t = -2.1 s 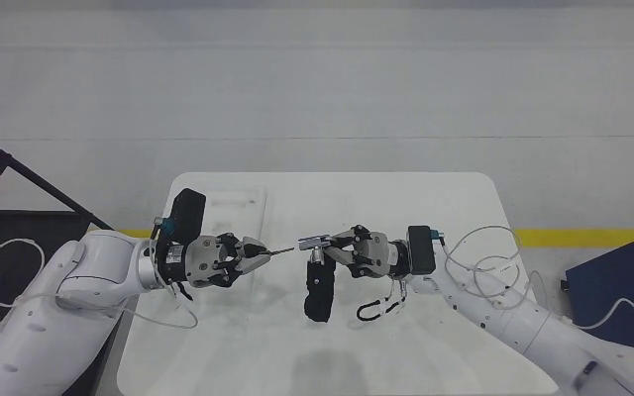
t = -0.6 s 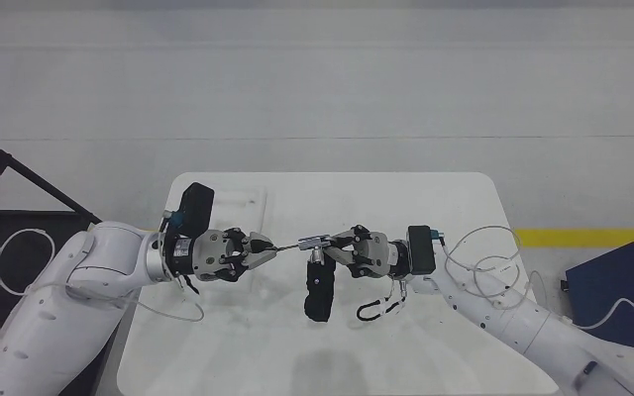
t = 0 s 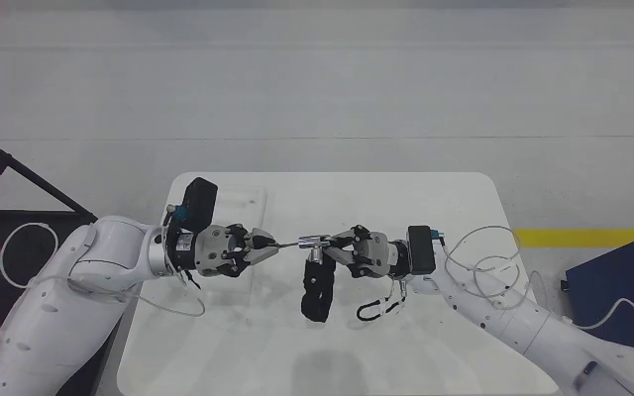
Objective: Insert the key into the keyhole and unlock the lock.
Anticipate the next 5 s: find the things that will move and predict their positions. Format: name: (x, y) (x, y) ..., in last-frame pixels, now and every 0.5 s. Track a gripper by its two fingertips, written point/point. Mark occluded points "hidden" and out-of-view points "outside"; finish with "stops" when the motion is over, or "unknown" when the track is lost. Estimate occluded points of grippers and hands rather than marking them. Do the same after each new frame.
black sleeved chain lock: (317, 278) (319, 278) (318, 278) (300, 290) (309, 284) (316, 277) stops
robot's left gripper: (281, 249)/(281, 250) (286, 249)/(286, 249) (288, 246)/(288, 246) (288, 244)/(288, 245) (290, 229)/(283, 281) (276, 210)/(265, 285) (257, 203)/(248, 276) (257, 204)/(248, 276) (267, 211)/(260, 292) (270, 211)/(267, 293) (270, 211)/(267, 293)
robot's right gripper: (324, 247)/(324, 246) (324, 247)/(324, 246) (324, 247)/(324, 246) (310, 266)/(309, 264) (308, 261)/(308, 259) (323, 250)/(323, 249) (311, 249)/(311, 248) stops

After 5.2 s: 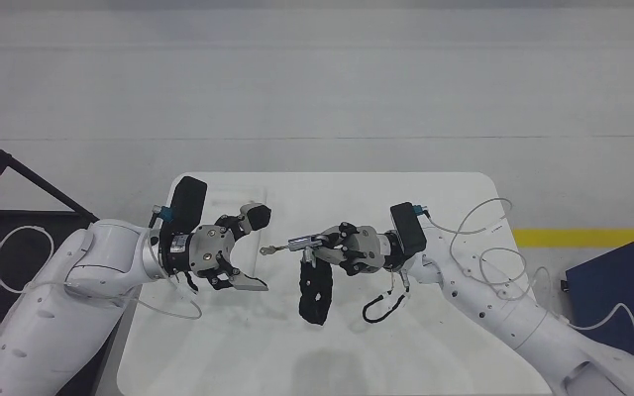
robot's left gripper: (270, 211)/(267, 293) (270, 211)/(267, 293) (270, 209)/(269, 285) (277, 209)/(274, 283) (284, 210)/(277, 283) (282, 209)/(271, 279) (282, 209)/(271, 279) (284, 209)/(279, 278) (281, 209)/(277, 280) (287, 227)/(286, 262) (289, 238)/(286, 268)

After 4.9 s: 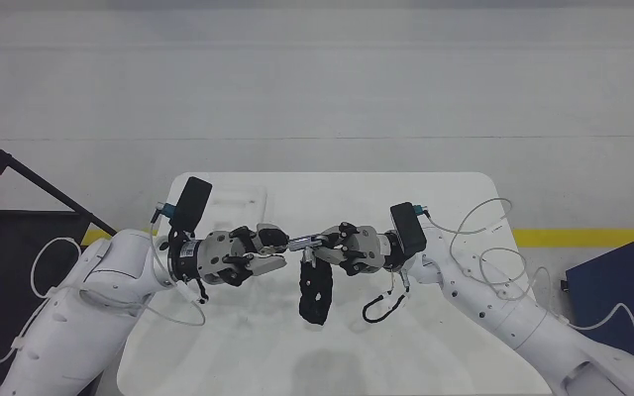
small metal key: (274, 248) (275, 248) (279, 255) (283, 257) (284, 250) (283, 239) (287, 225) (285, 215) (288, 214) (289, 219) (288, 231)
black sleeved chain lock: (314, 279) (314, 279) (316, 278) (316, 277) (313, 276) (309, 275) (307, 271) (309, 265) (314, 263) (316, 266) (309, 278)
robot's left gripper: (289, 236)/(286, 266) (284, 240)/(282, 266) (281, 255)/(281, 255) (299, 266)/(299, 267) (296, 251)/(296, 251) (292, 235)/(292, 235) (296, 211)/(296, 212) (294, 200)/(294, 201) (292, 191)/(292, 191) (304, 194)/(306, 215) (263, 164)/(283, 229)
robot's right gripper: (311, 249)/(311, 248) (311, 249)/(311, 248) (311, 249)/(311, 248) (311, 249)/(311, 248) (311, 249)/(311, 248) (311, 249)/(311, 248) (311, 249)/(311, 248) (317, 240)/(317, 238) (320, 231)/(320, 230) stops

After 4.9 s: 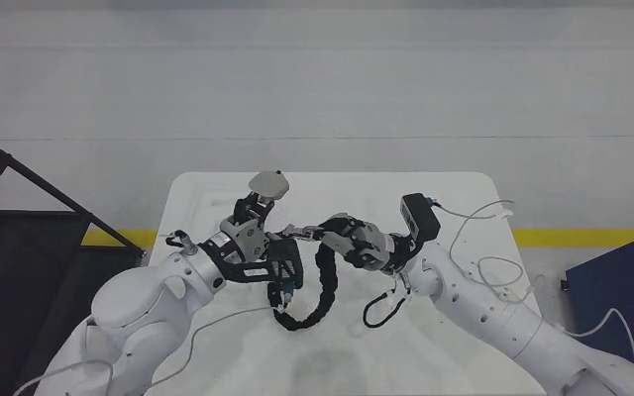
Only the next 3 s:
small metal key: (278, 234) (327, 221) (377, 185) (334, 223) (325, 230) stops
black sleeved chain lock: (306, 282) (319, 261) (360, 236) (361, 245) (360, 254) (358, 264) (356, 273)
robot's left gripper: (279, 173)/(295, 236) (228, 151)/(262, 224) (191, 137)/(242, 216) (188, 143)/(241, 222) (191, 149)/(240, 229) (199, 154)/(243, 234) (200, 153)/(243, 234)
robot's right gripper: (320, 233)/(320, 231) (349, 207)/(349, 206) (402, 171)/(402, 169) (353, 202)/(353, 201) (317, 233)/(318, 232) (337, 258)/(337, 257) (333, 268)/(338, 228)

